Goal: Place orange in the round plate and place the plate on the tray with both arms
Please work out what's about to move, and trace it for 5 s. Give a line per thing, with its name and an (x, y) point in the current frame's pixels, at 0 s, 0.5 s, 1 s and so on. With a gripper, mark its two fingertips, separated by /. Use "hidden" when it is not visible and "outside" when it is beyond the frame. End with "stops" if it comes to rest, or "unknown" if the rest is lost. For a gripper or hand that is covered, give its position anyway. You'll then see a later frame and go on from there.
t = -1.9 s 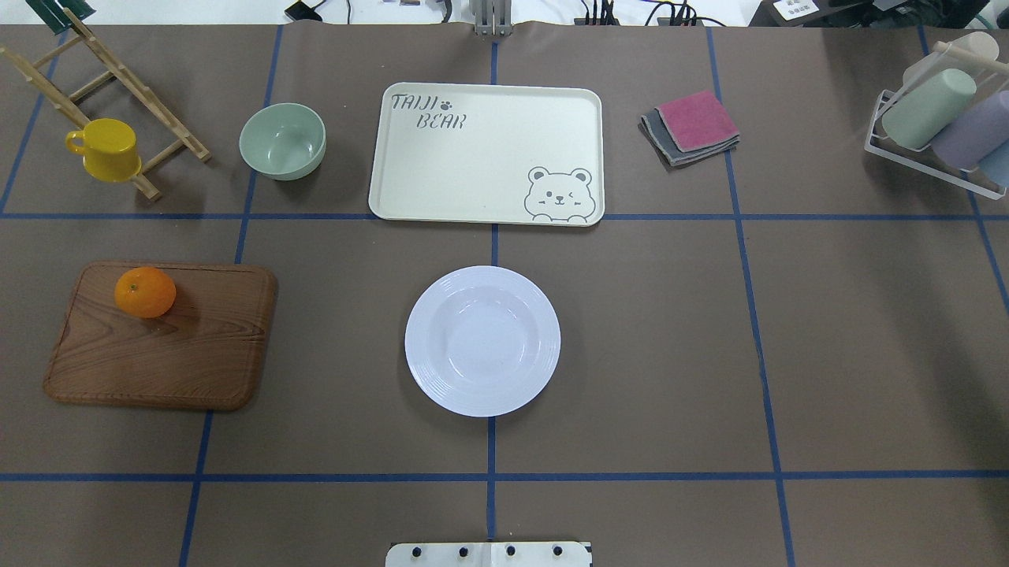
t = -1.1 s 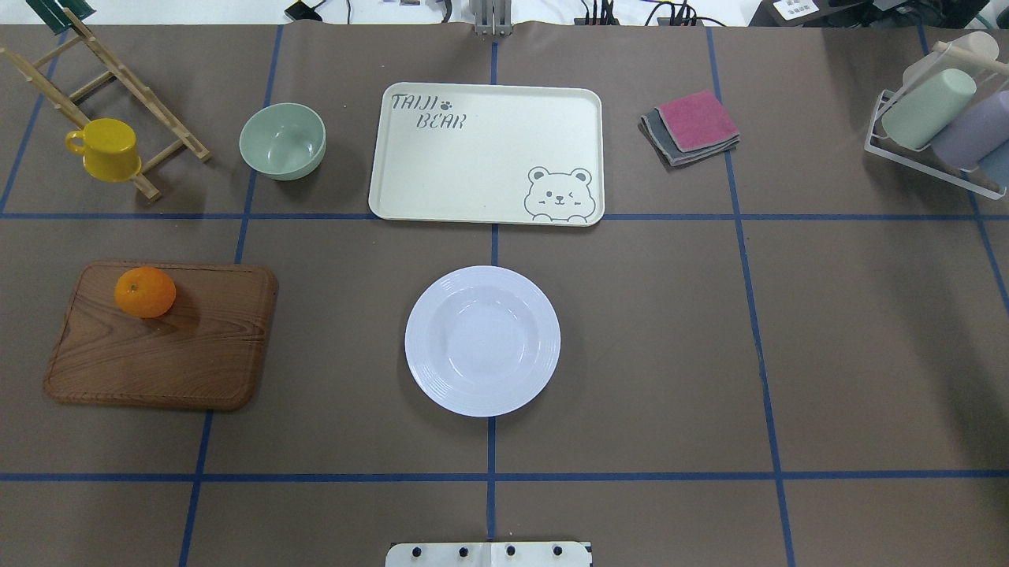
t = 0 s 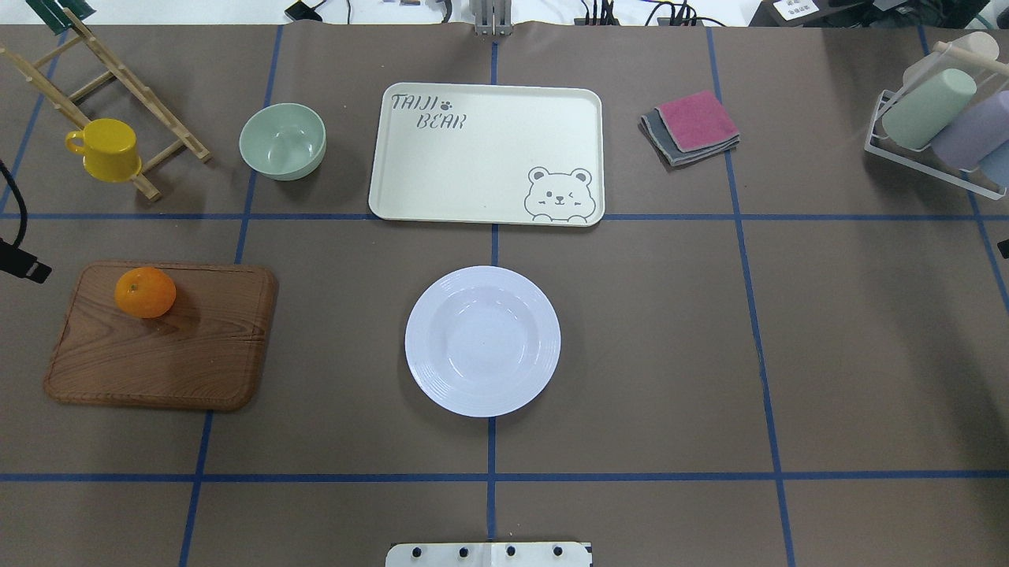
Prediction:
orange: (145, 291) (145, 291) (145, 291) (145, 291) (145, 291) (149, 295) (157, 298) (254, 302) (355, 306) (455, 310) (473, 317)
robot's left gripper: outside/(43, 272) (70, 249)/(119, 279) (113, 252)/(159, 283) (118, 267)/(163, 297) (123, 274)/(167, 304) (129, 283)/(170, 312) (144, 287)/(179, 310) (239, 247)/(279, 262) (367, 284)/(414, 292) (432, 308)/(480, 316) (450, 315)/(498, 324)

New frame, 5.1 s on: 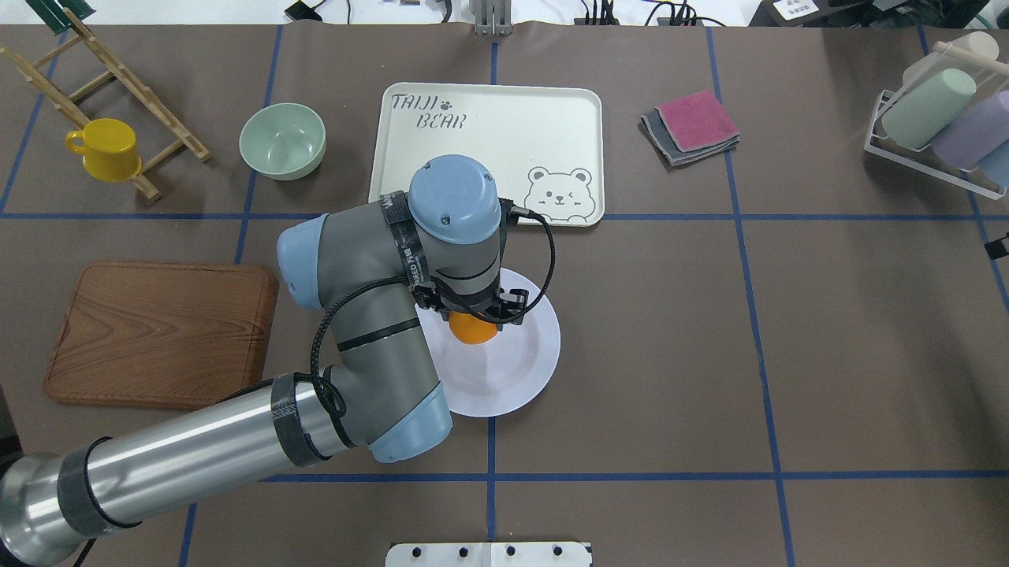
robot's left gripper: (449, 316)/(496, 325) (448, 322)/(496, 332) (454, 330)/(501, 340) (457, 332)/(503, 342) (454, 330)/(506, 342) (438, 318)/(498, 331) (345, 265)/(406, 283) (316, 241)/(377, 259) (297, 225)/(358, 243) (249, 193)/(310, 211) (213, 171)/(273, 190)
robot's right gripper: (989, 252)/outside (988, 255)/outside (988, 259)/outside (985, 260)/outside (982, 258)/outside (968, 259)/(1007, 246) (919, 256)/(951, 245) (808, 243)/(842, 225) (698, 227)/(744, 229) (601, 270)/(639, 292) (560, 310)/(586, 341)

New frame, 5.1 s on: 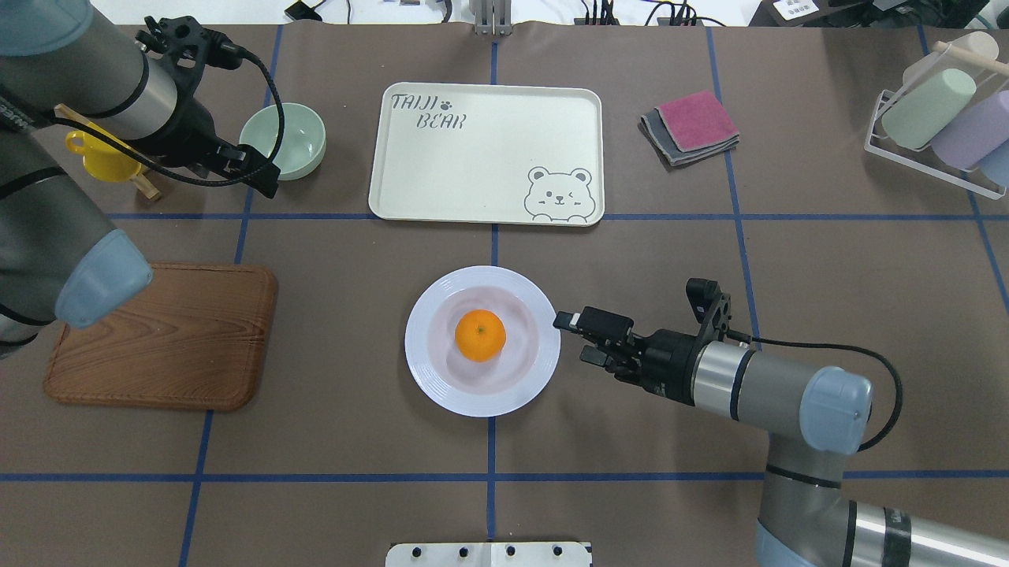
orange: (479, 335) (479, 335) (476, 333) (471, 331) (471, 331) (471, 331) (468, 326) (464, 316) (454, 270) (462, 182) (476, 124)
white round plate: (482, 340) (482, 340) (478, 339) (473, 337) (473, 337) (472, 336) (470, 335) (469, 333) (460, 288) (466, 197) (477, 136)
robot's right gripper: (556, 317)/(581, 348) (547, 346)/(570, 374) (534, 341)/(555, 369) (531, 335)/(549, 359) (527, 333)/(544, 355) (524, 332)/(539, 351) (520, 333)/(533, 350) (522, 339)/(524, 341) (514, 306)/(515, 308) (524, 207)/(525, 209) (517, 157)/(518, 159)

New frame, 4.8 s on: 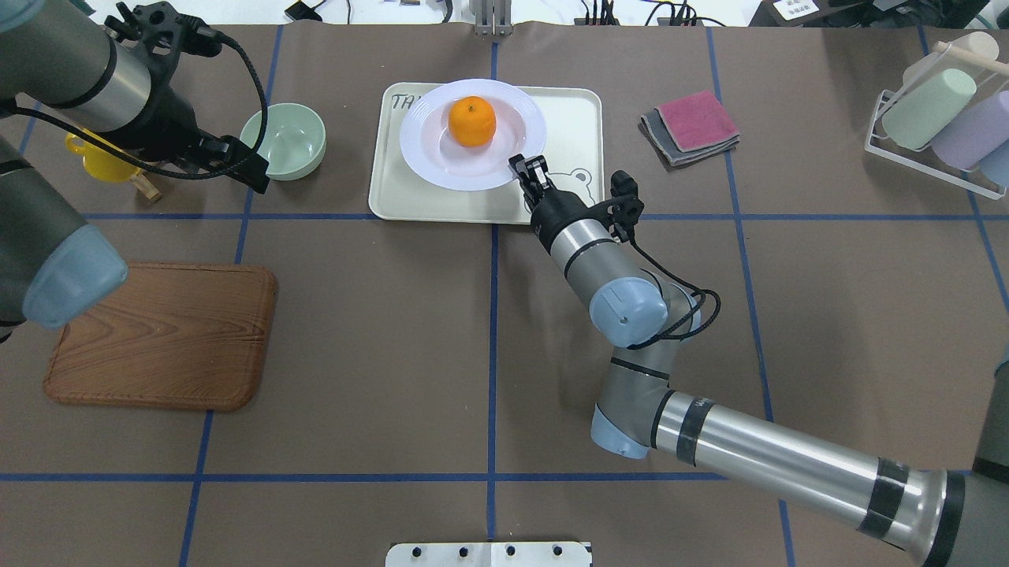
orange: (471, 121) (484, 128) stops
robot's left gripper: (201, 168)/(263, 185) (201, 169)/(263, 186) (202, 169)/(265, 186) (201, 170)/(263, 187) (178, 179)/(240, 197) (126, 179)/(185, 205) (40, 168)/(98, 203) outside outside outside outside
robot's right gripper: (514, 160)/(515, 163) (521, 164)/(522, 168) (526, 158)/(534, 193) (549, 188)/(563, 232) (614, 188)/(650, 210) (780, 202)/(819, 194) (909, 226)/(952, 201) outside outside outside outside

